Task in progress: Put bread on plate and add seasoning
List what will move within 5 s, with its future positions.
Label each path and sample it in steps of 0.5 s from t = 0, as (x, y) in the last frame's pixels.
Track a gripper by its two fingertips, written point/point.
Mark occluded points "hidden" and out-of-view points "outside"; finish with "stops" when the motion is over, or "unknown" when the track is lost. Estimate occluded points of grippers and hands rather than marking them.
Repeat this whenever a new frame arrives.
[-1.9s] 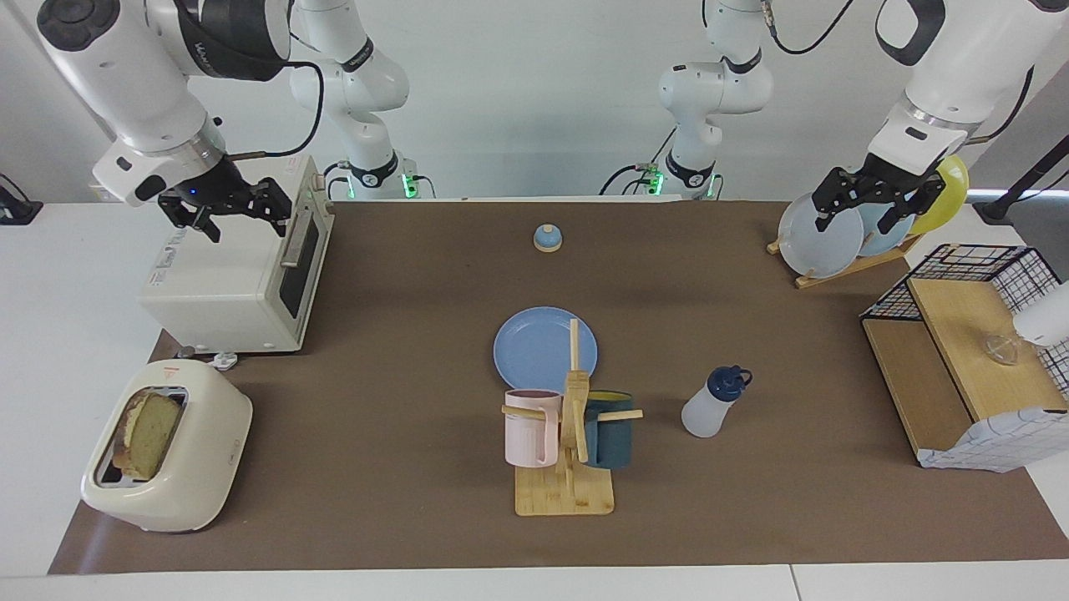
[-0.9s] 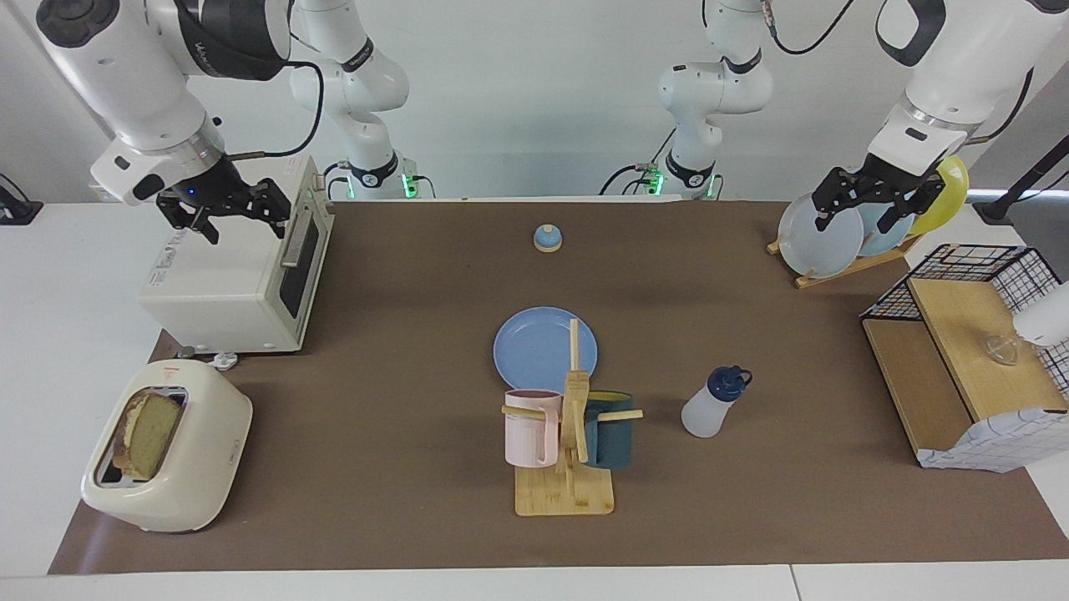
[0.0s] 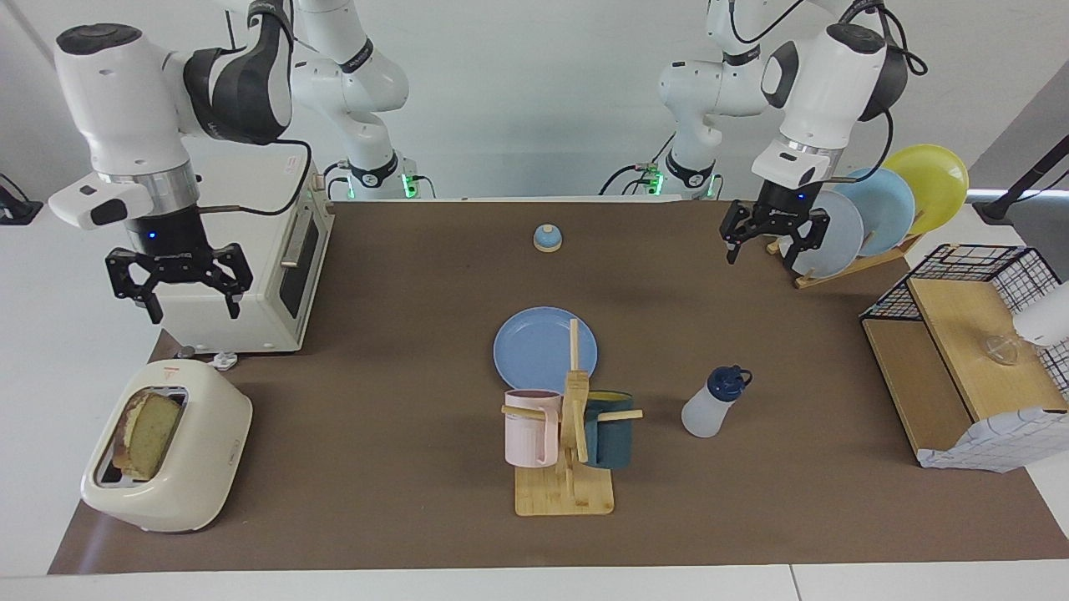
slice of bread: (147, 439) (147, 439) (147, 439) (146, 439) (142, 436) (150, 404) (275, 335) (410, 309) (540, 302) (556, 317) (569, 321)
robot's left gripper: (734, 260)/(787, 265) (674, 273)/(723, 280) (661, 295)/(708, 302) (654, 337)/(698, 343) (662, 352)/(706, 357) (680, 384)/(725, 386) (678, 391)/(726, 392) (691, 398)/(739, 396) (677, 408)/(725, 406) stops
robot's right gripper: (163, 319)/(235, 314) (96, 368)/(172, 370) (105, 408)/(175, 411) (110, 413)/(164, 416) (135, 414)/(144, 414) (128, 381)/(136, 380) (261, 302)/(268, 301) (392, 284)/(398, 283) (526, 278)/(530, 277) (552, 297)/(557, 296) (562, 298)/(566, 297)

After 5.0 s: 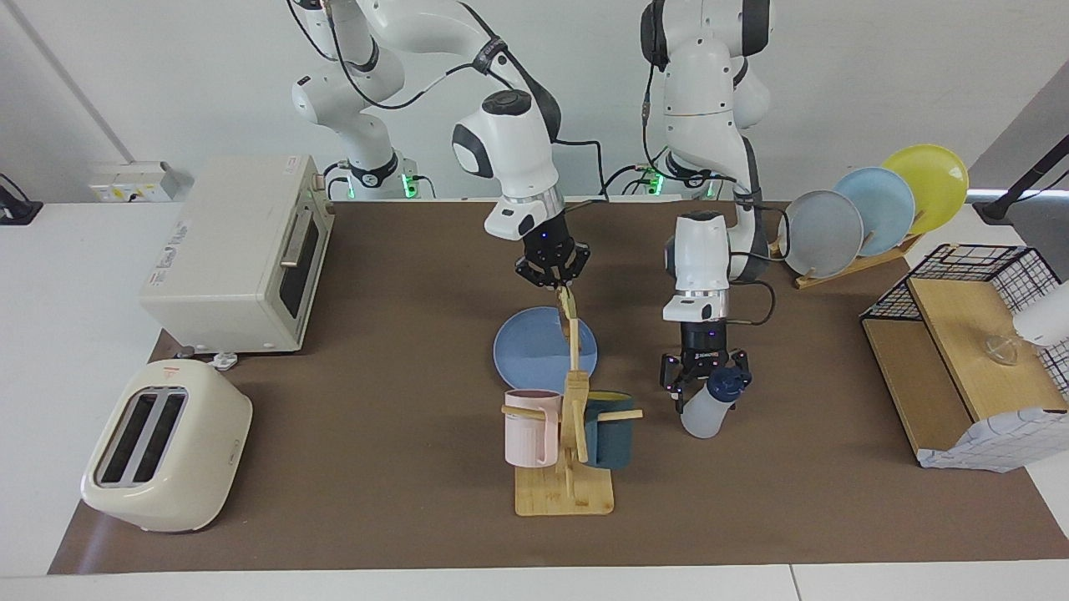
slice of bread: (570, 321) (558, 331) (545, 339) (530, 342) (525, 341) stops
seasoning bottle with blue cap: (713, 402) (713, 402) (713, 402) (713, 404) (731, 410) (740, 412) (752, 412) (762, 407) (762, 367) (755, 310) (731, 256)
robot's left gripper: (683, 413)/(730, 410) (686, 416)/(734, 411) (686, 416)/(733, 412) (696, 421)/(724, 418) (717, 427)/(741, 425) (727, 429)/(752, 427) (736, 427)/(763, 425) (744, 421)/(772, 419) (750, 391)/(781, 397) (743, 305)/(769, 320) (716, 250)/(733, 270)
robot's right gripper: (562, 298)/(566, 297) (551, 311)/(556, 310) (527, 324)/(531, 323) (505, 330)/(510, 329) (495, 330)/(509, 328) (480, 326)/(525, 318) (478, 307)/(525, 300) (494, 282)/(545, 274) (521, 236)/(575, 227) (544, 219)/(594, 213) (587, 208)/(634, 200)

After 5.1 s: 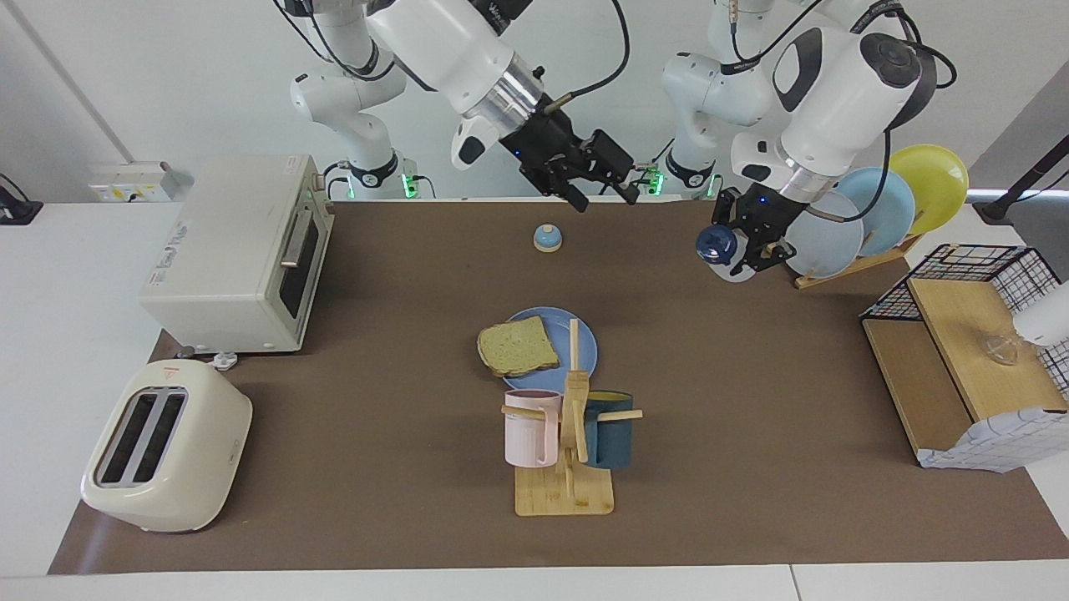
seasoning bottle with blue cap: (727, 252) (693, 232) (692, 225) stops
robot's left gripper: (708, 245)/(725, 265) (681, 226)/(693, 247) stops
robot's right gripper: (601, 204)/(647, 195) (632, 205)/(668, 194) (638, 207)/(662, 200) (646, 200)/(670, 193) (649, 200)/(667, 195) (652, 200)/(663, 197) (655, 200)/(661, 198) (657, 202)/(659, 201) (652, 212)/(654, 212) (624, 232)/(648, 226) (438, 279)/(494, 271)

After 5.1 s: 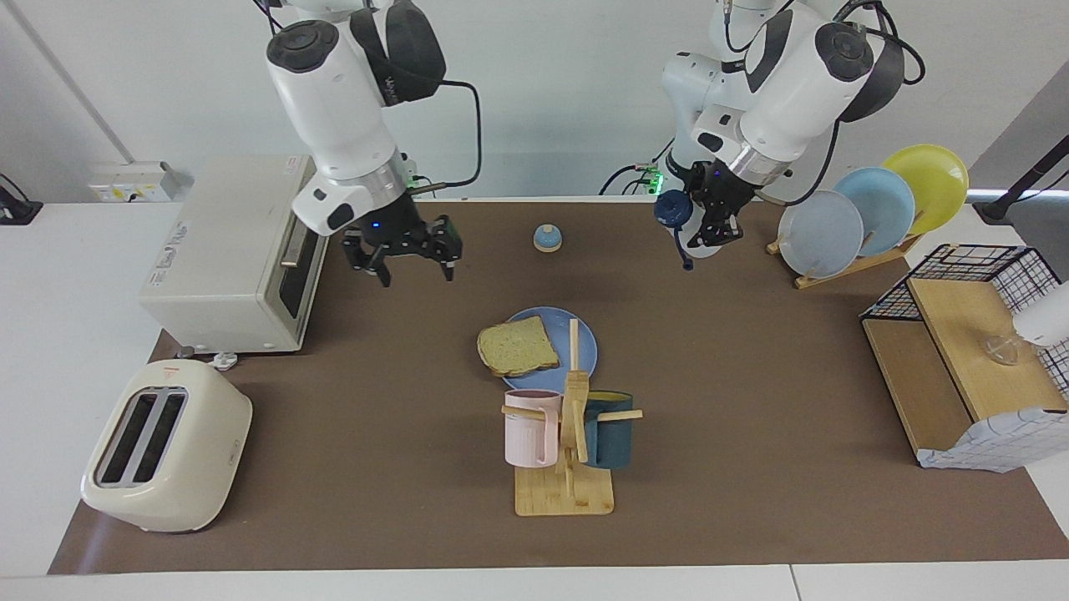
seasoning bottle with blue cap: (688, 224) (695, 234) (676, 232) (640, 245) (615, 263) (610, 272) (606, 277) (611, 277) (608, 271) (605, 282) (608, 292)
robot's left gripper: (686, 223)/(695, 245) (692, 234)/(702, 255) (670, 236)/(681, 255) (637, 253)/(646, 270) (623, 266)/(631, 282) (620, 274)/(626, 289) (623, 277)/(627, 291) (631, 275)/(633, 289) (629, 270)/(629, 283) (626, 280)/(625, 294) (624, 292)/(623, 306)
robot's right gripper: (386, 283)/(443, 278) (268, 253)/(330, 253) (229, 241)/(291, 240) (225, 223)/(285, 221) stops

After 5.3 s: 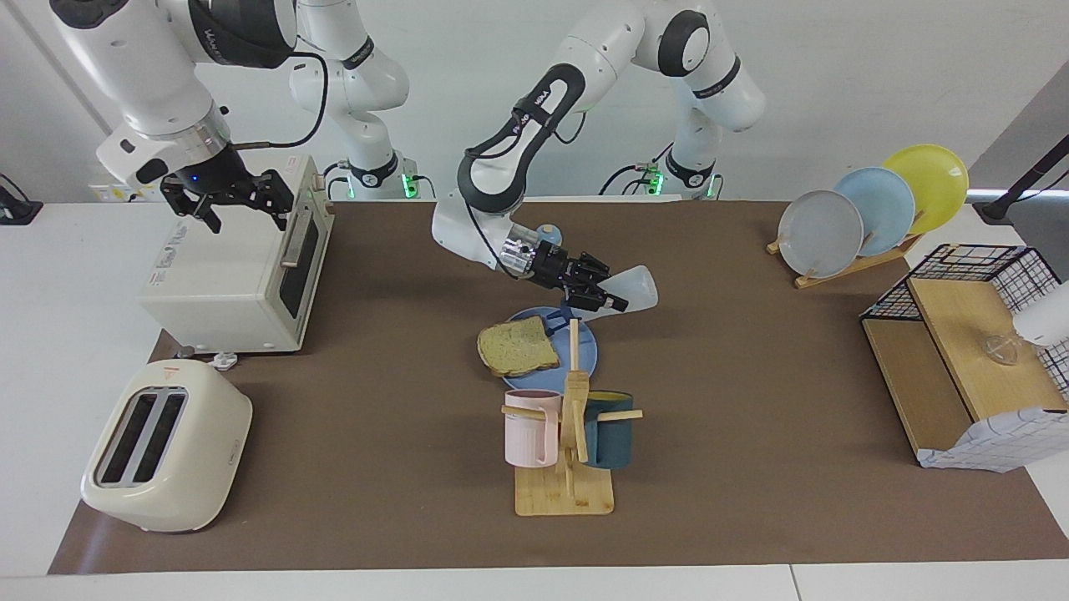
seasoning bottle with blue cap: (610, 297) (636, 307) (650, 310) (619, 291) (610, 285) (642, 313) (605, 294) (617, 300) (670, 329) (683, 313) (712, 290)
robot's left gripper: (629, 293)/(627, 307) (655, 303)/(654, 317) (657, 301)/(656, 315) (603, 266)/(597, 278) (638, 290)/(635, 303) (673, 315)/(673, 329) (612, 284)/(607, 296) (631, 291)/(627, 304) (688, 324)/(690, 338) (703, 304)/(709, 317) (732, 289)/(746, 300)

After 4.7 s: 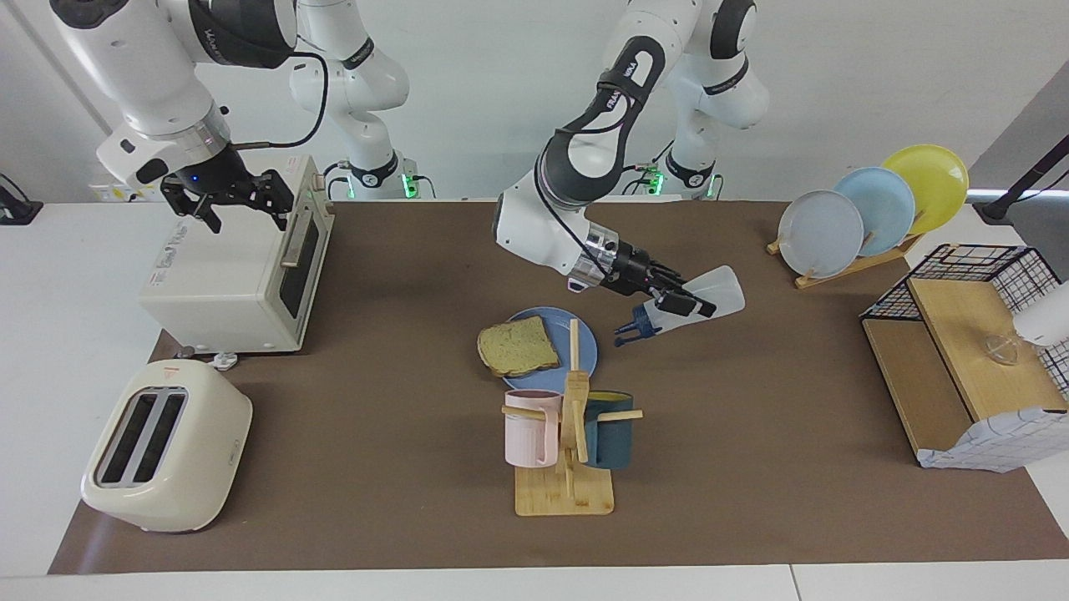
seasoning bottle with blue cap: (690, 302) (728, 282) (761, 279) (788, 287) (794, 315) (790, 334) (777, 349) (758, 363) (735, 381) (728, 386) (725, 387)
robot's left gripper: (707, 299)/(715, 311) (745, 277)/(763, 287) (767, 278)/(795, 288) (784, 301)/(816, 311) (774, 330)/(806, 336) (773, 348)/(803, 350) (759, 369)/(786, 370) (738, 388)/(764, 388) (721, 399)/(745, 400) (712, 404)/(736, 404) (711, 404)/(736, 404)

